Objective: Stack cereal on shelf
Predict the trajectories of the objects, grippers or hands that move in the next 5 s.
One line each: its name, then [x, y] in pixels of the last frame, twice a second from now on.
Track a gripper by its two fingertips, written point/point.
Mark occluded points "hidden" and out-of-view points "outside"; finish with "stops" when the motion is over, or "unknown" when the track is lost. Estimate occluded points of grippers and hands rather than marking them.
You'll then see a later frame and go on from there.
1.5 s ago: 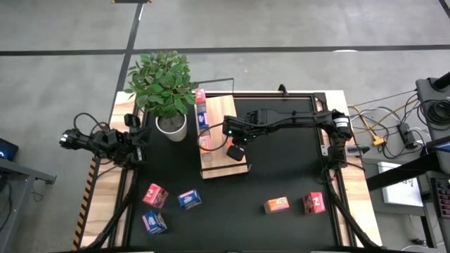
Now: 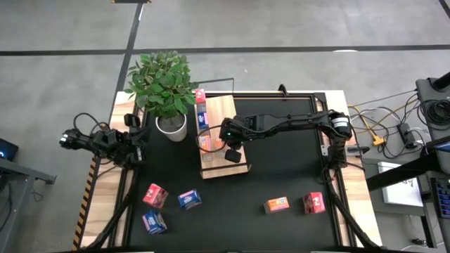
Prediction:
right gripper: [218, 145]/[227, 145] [217, 143]/[228, 144] [217, 141]/[229, 143] [220, 140]/[233, 142] [225, 139]/[239, 141] [230, 137]/[244, 139] [247, 161]/[258, 170] [267, 190]/[273, 209] [277, 198]/[282, 216] [277, 197]/[281, 214] [277, 196]/[281, 212]

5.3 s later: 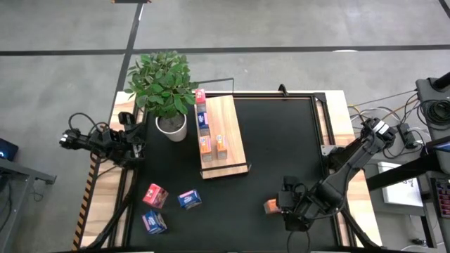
orange cereal box: [276, 205] [276, 205] [275, 205] [275, 165] [262, 147] [250, 129] [239, 123] [235, 127] stops
right gripper: [277, 197]/[281, 212] [277, 200]/[280, 209] [277, 200]/[278, 209] [283, 162]/[278, 171] [265, 145]/[266, 152] [248, 129]/[254, 132] [235, 124]/[244, 123] [232, 129]/[240, 125] [230, 131]/[240, 126] [227, 130]/[241, 124] [228, 118]/[239, 115]

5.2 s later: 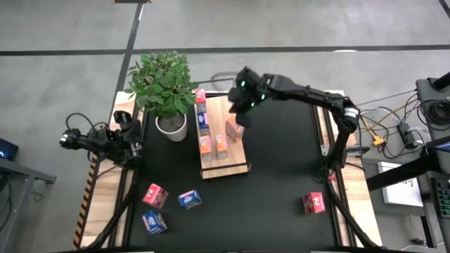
orange cereal box: [234, 129] [234, 129] [236, 131] [237, 131] [237, 131] [236, 131] [235, 131] [237, 133] [237, 133] [236, 137] [236, 141]
right gripper: [229, 112]/[236, 110] [224, 112]/[226, 114] [227, 116]/[229, 118] [229, 112]/[231, 114] [240, 106]/[242, 107] [240, 118]/[241, 120] [239, 131]/[240, 132] [241, 114]/[243, 116] [233, 118]/[235, 120] [229, 124]/[231, 126] [228, 128]/[230, 129]

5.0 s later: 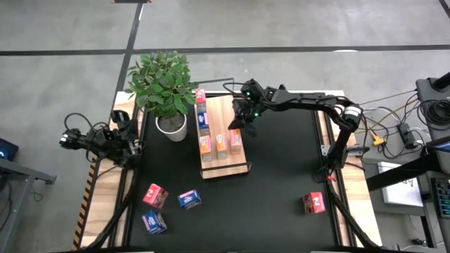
left gripper: [136, 119]/[141, 140] [136, 119]/[141, 140] [136, 119]/[141, 140] [136, 119]/[141, 140] [136, 119]/[141, 140] [136, 119]/[141, 140] [136, 119]/[141, 140] [136, 119]/[141, 140] [136, 119]/[141, 140] [136, 119]/[141, 140] [145, 138]/[143, 153]
right gripper: [228, 128]/[230, 129] [227, 129]/[229, 130] [228, 136]/[230, 137] [228, 141]/[230, 142] [229, 143]/[231, 144] [230, 142]/[232, 143] [226, 134]/[229, 135] [229, 136]/[231, 137] [230, 136]/[232, 137] [231, 134]/[233, 135] [229, 155]/[231, 157]

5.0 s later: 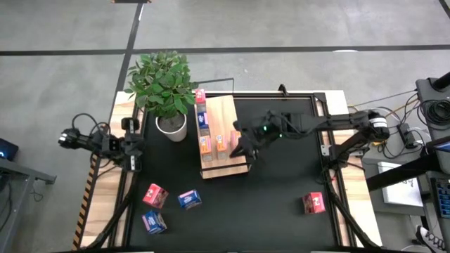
red cereal box: [314, 203] [314, 203] [314, 203] [314, 203] [314, 203] [314, 203] [314, 203] [314, 203] [313, 202] [302, 180] [286, 136]
left gripper: [145, 138]/[143, 153] [154, 143]/[152, 157] [160, 147]/[156, 160] stops
right gripper: [229, 155]/[231, 157] [234, 167]/[237, 170] [252, 178]/[259, 186] [283, 192]/[292, 202] [302, 196]/[309, 211] [308, 196]/[313, 213] [308, 195]/[313, 212] [309, 196]/[312, 210] [310, 197]/[312, 208] [306, 175]/[306, 186] [292, 133]/[288, 143]

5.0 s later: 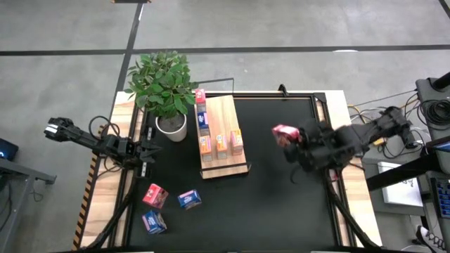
red cereal box: [286, 136] [271, 118] [247, 101] [234, 102] [229, 100] [225, 99] [222, 99] [222, 100] [222, 100] [220, 99] [218, 99]
left gripper: [162, 148]/[155, 162] [158, 141]/[154, 155] [154, 135]/[152, 149] [153, 133]/[151, 148] stops
right gripper: [292, 133]/[288, 143] [273, 113]/[275, 124] [246, 97]/[252, 106] [230, 99]/[239, 104] [224, 99]/[234, 100] [220, 99]/[231, 98] [217, 100]/[229, 96] [223, 96]/[236, 93] [224, 86]/[229, 89] [223, 87]/[226, 90] [221, 89]/[224, 92]

